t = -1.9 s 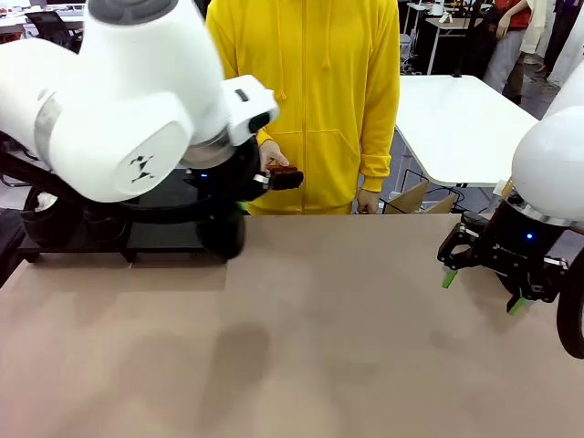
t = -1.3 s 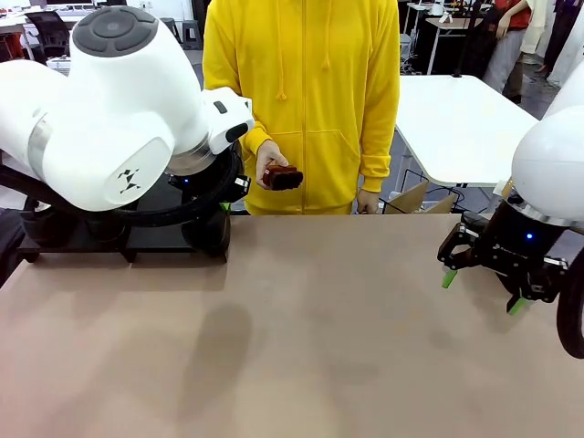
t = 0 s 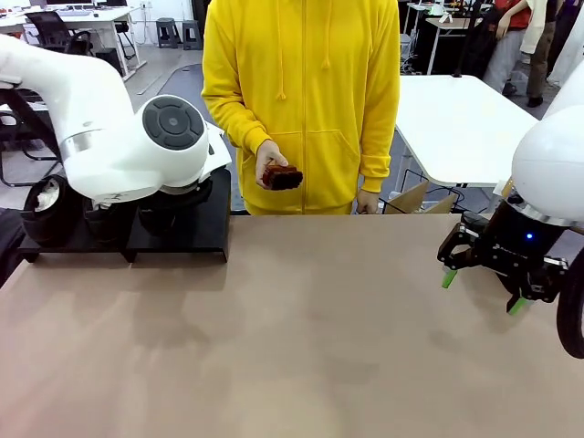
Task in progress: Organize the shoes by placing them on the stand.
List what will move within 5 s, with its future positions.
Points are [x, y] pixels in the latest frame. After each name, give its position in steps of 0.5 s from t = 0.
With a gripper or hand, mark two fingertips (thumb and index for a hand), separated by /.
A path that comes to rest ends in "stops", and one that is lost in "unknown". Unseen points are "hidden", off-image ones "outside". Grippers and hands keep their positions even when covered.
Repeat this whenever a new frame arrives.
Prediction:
hand on the left: [287, 165]/[267, 189] [286, 166]/[266, 189] [287, 166]/[267, 189] [287, 165]/[268, 188] [287, 165]/[268, 188] [287, 164]/[268, 187] [285, 164]/[267, 187] [283, 163]/[266, 186] [282, 163]/[264, 185] [271, 162]/[261, 189] [273, 163]/[265, 189]
robot's left gripper: [179, 196]/[177, 196] [174, 201]/[172, 201] [166, 203]/[165, 202] [172, 207]/[163, 204] [178, 198]/[148, 189] [183, 197]/[142, 186] [183, 198]/[142, 187] [194, 188]/[150, 176] [199, 212]/[152, 200] [191, 227]/[145, 212] [195, 227]/[149, 212]
robot's right gripper: [507, 311]/[449, 284] [507, 311]/[449, 284] [507, 311]/[449, 284] [507, 311]/[449, 284] [507, 311]/[449, 284] [507, 311]/[449, 284] [507, 311]/[449, 284] [507, 311]/[449, 284] [507, 311]/[449, 284] [507, 311]/[449, 286] [518, 256]/[462, 249]

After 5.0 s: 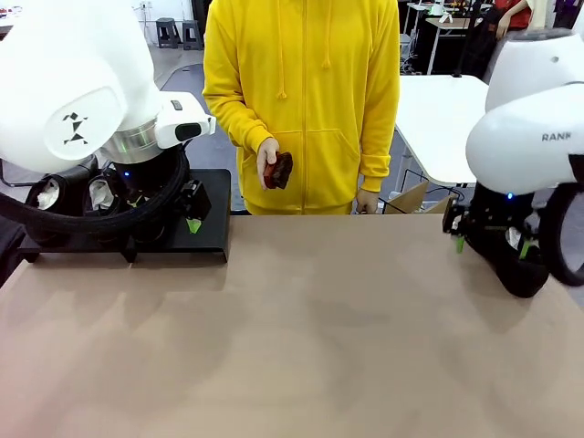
black leather shoe: [506, 254] [506, 254] [506, 254] [506, 254] [506, 254] [506, 254] [506, 254] [506, 254] [508, 252] [522, 231] [498, 269]
robot's right gripper: [518, 256]/[462, 249] [529, 243]/[479, 232] [526, 236]/[475, 229] [528, 229]/[485, 232] [519, 245]/[485, 251] [510, 251]/[477, 257] [504, 258]/[475, 264] [500, 259]/[485, 261] [500, 259]/[499, 259] [526, 235]/[524, 235] [479, 257]/[475, 257]

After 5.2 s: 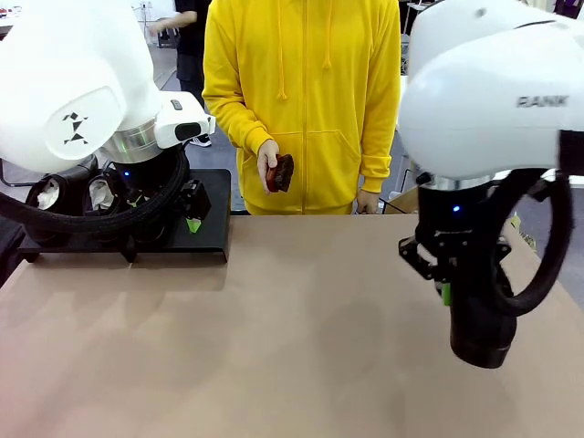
black leather shoe: [476, 304] [471, 305] [432, 308] [389, 315] [352, 326] [328, 339] [318, 353] stops
robot's right gripper: [456, 297]/[453, 297] [447, 302]/[444, 302] [431, 306]/[428, 306] [361, 324]/[358, 325] [326, 342]/[323, 342] [313, 336]/[300, 336] [316, 334]/[276, 335] [327, 328]/[270, 328] [327, 330]/[271, 331] [326, 330]/[271, 330] [359, 290]/[298, 291]

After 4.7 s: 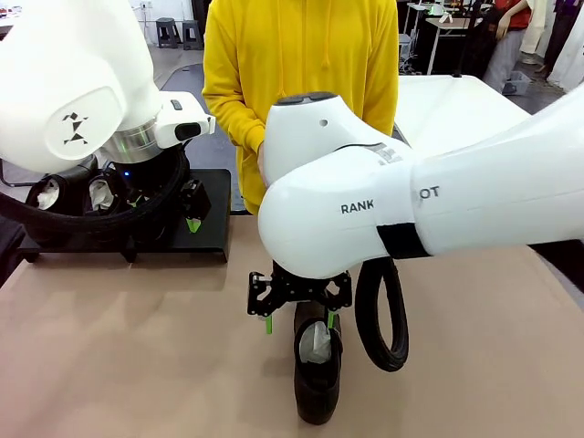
black leather shoe: [318, 353] [318, 353] [318, 353] [318, 353] [318, 353] [318, 353] [318, 353] [318, 353] [318, 353] [305, 329] [290, 298]
robot's left gripper: [195, 227]/[149, 212] [195, 227]/[149, 212] [248, 279]/[195, 267] [268, 299]/[212, 293] [297, 341]/[239, 332] [322, 360]/[265, 357] [319, 363]/[264, 363] [316, 366]/[263, 367] [312, 376]/[280, 376] [303, 374]/[297, 374] [306, 371]/[304, 371]
robot's right gripper: [326, 322]/[270, 325] [419, 278]/[356, 268] [496, 286]/[439, 259] [498, 290]/[444, 261] stops

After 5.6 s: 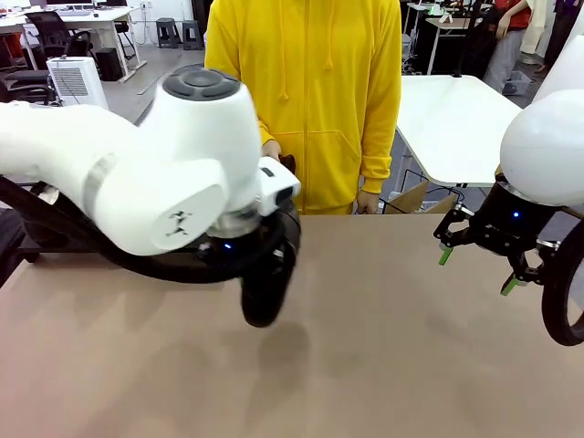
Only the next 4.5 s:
black leather shoe: [271, 261] [251, 242] [231, 223] [212, 204] [208, 201] stops
robot's left gripper: [255, 285]/[253, 284] [217, 261]/[215, 261] [219, 263]/[217, 263] [196, 221]/[194, 221] [195, 210]/[193, 210] [196, 211]/[195, 211] [195, 207]/[180, 208] [201, 198]/[168, 201] stops

